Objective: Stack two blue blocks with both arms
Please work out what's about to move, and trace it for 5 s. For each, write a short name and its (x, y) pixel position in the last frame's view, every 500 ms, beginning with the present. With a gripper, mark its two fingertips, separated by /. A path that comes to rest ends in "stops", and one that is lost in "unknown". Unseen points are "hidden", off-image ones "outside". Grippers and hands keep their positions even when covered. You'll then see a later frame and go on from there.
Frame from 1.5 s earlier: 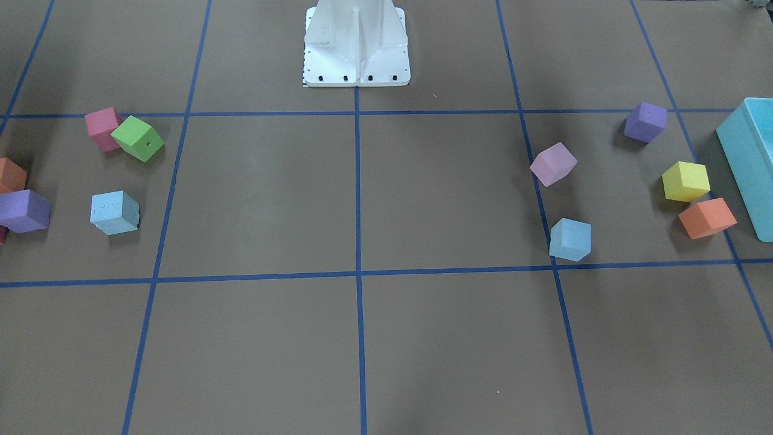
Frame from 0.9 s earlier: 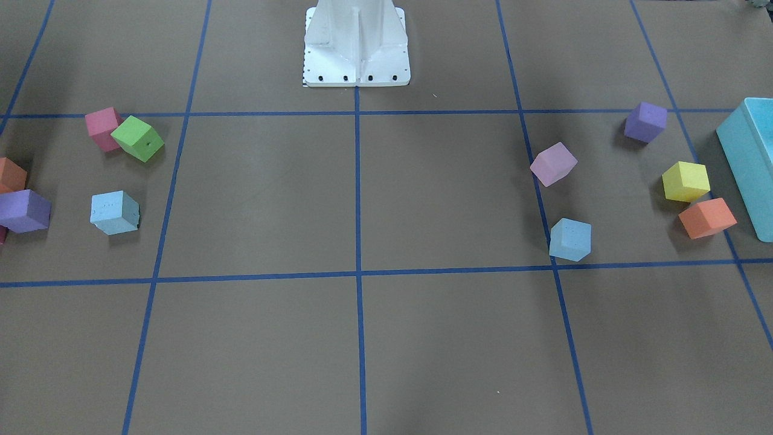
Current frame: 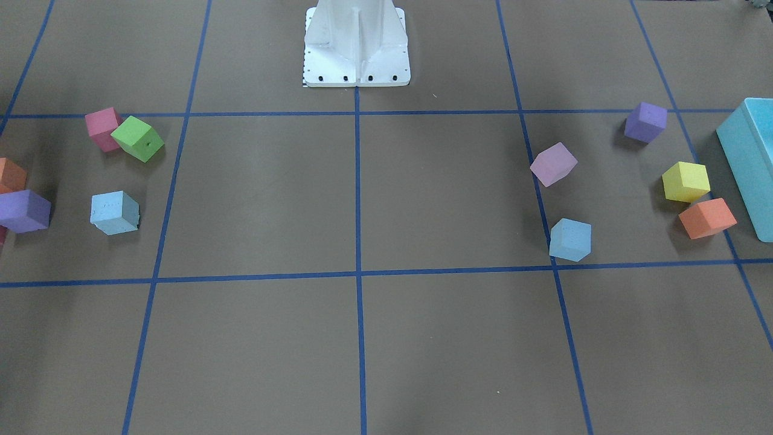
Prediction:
light blue block: (115, 213) (115, 213) (115, 213) (115, 213) (115, 213) (132, 212) (150, 211) (218, 207) (320, 202) (358, 199) (358, 197)
robot's right gripper: outside (101, 195)/(51, 198) (144, 207)/(97, 213) (134, 203)/(87, 211) (133, 206)/(87, 213) (140, 213)/(104, 219) (150, 206)/(122, 212) (241, 201)/(213, 207) (341, 208)/(315, 210) (370, 203)/(345, 204) (373, 197)/(348, 198)

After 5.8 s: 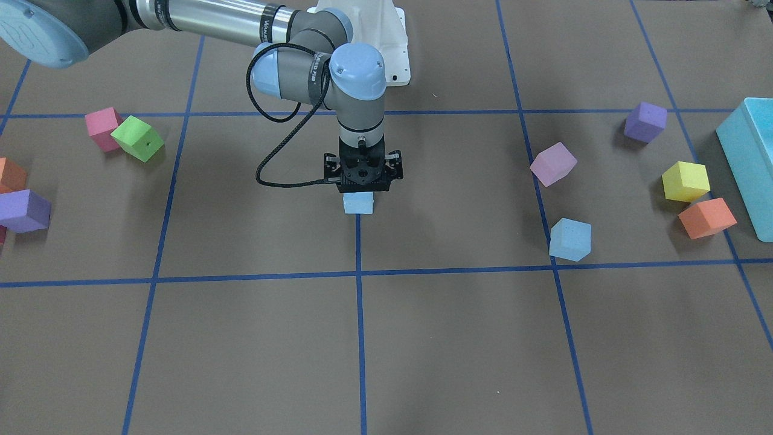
robot's left gripper: outside outside outside (767, 219)/(713, 196) (671, 223)/(622, 202) (617, 230)/(572, 214) (604, 243)/(560, 235) (593, 245)/(551, 236) (587, 246)/(545, 236) (583, 251)/(544, 240) (567, 246)/(542, 239)
robot's right gripper: (385, 191)/(344, 193) (345, 204)/(295, 204) (157, 226)/(97, 232) outside outside outside stops

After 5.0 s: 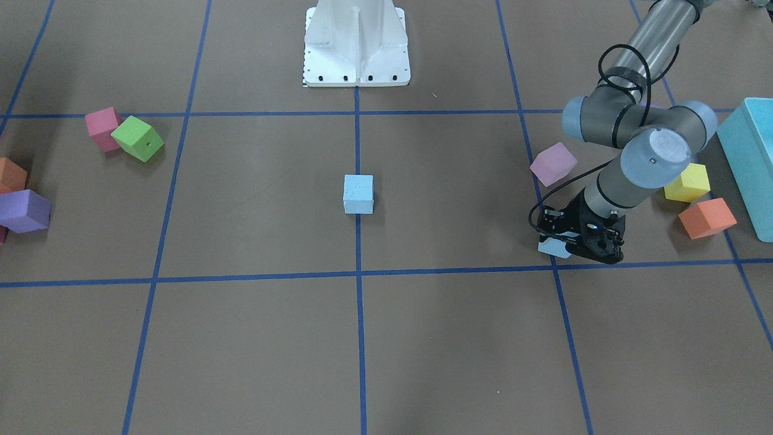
light blue block: (559, 238) (485, 215) (411, 192) (358, 176) stops
robot's left gripper: (567, 246)/(542, 239) (516, 225)/(489, 221) (405, 191)/(378, 192) (369, 183)/(343, 184) (368, 182)/(342, 182) (370, 182)/(343, 182) (372, 184)/(346, 184) (372, 184)/(346, 184) (372, 184)/(346, 184) (377, 183)/(343, 183) (375, 171)/(330, 168)

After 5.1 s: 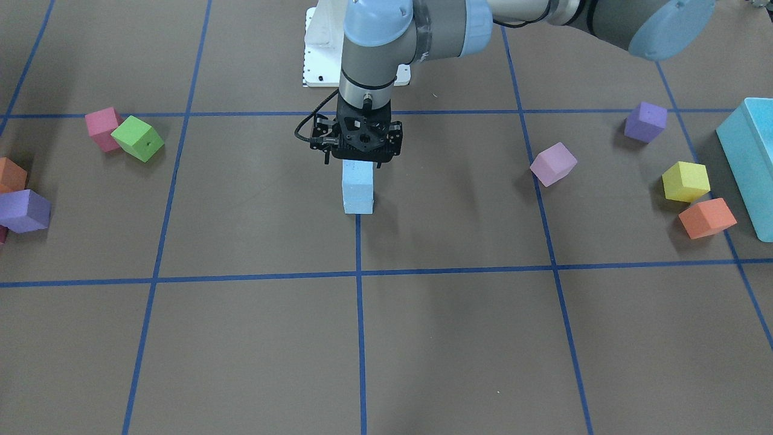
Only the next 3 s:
robot's left gripper: (377, 166)/(330, 162) (467, 184)/(418, 177) (654, 211)/(600, 197) outside outside stops

